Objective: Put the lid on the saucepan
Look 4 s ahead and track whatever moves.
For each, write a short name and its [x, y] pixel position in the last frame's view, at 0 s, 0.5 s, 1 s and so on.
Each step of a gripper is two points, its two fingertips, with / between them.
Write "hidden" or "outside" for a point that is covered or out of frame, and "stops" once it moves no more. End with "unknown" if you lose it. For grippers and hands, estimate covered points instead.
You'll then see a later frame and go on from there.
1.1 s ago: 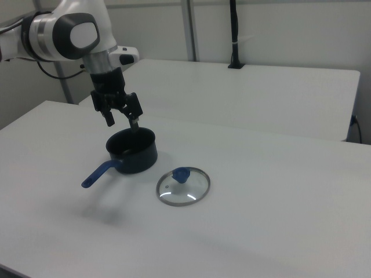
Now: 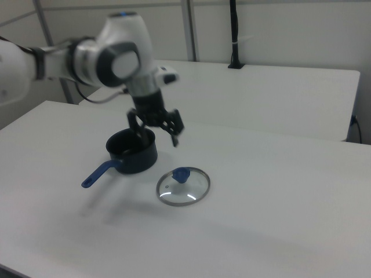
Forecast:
glass lid with blue knob: [183, 186] [183, 186] [183, 186] [183, 187] [177, 182] [155, 161] [133, 140] [129, 137] [130, 140]
gripper: [176, 145]/[148, 144] [189, 170]/[161, 171] [196, 171]/[170, 172] [195, 175]/[174, 176] [191, 173]/[174, 173] [161, 134]/[146, 133] [133, 126]/[119, 125] [134, 131]/[120, 130] [139, 124]/[118, 122]

